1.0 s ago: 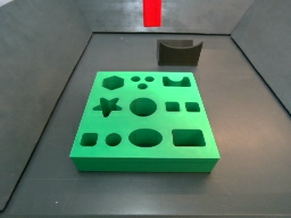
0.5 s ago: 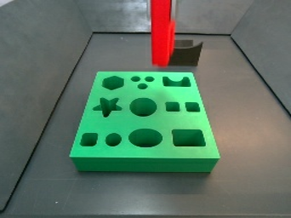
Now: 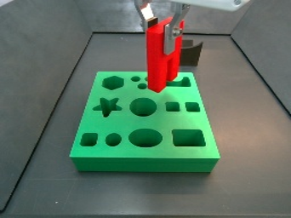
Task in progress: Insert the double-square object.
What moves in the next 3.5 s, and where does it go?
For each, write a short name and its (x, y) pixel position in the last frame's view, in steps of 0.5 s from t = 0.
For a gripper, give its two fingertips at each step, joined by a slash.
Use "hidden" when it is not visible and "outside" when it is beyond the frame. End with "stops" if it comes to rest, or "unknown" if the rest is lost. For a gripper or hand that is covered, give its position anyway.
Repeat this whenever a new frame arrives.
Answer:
red double-square peg: (164, 54) (167, 66) (176, 72) (184, 78) (188, 81) (186, 85) (188, 95) (188, 100)
robot gripper: (153, 46)/(169, 53) (158, 58)/(167, 66) (167, 63)/(174, 72) (177, 68)/(180, 78) (181, 72)/(183, 82) (180, 76)/(181, 85) (181, 87)/(183, 96) (182, 92)/(183, 102)

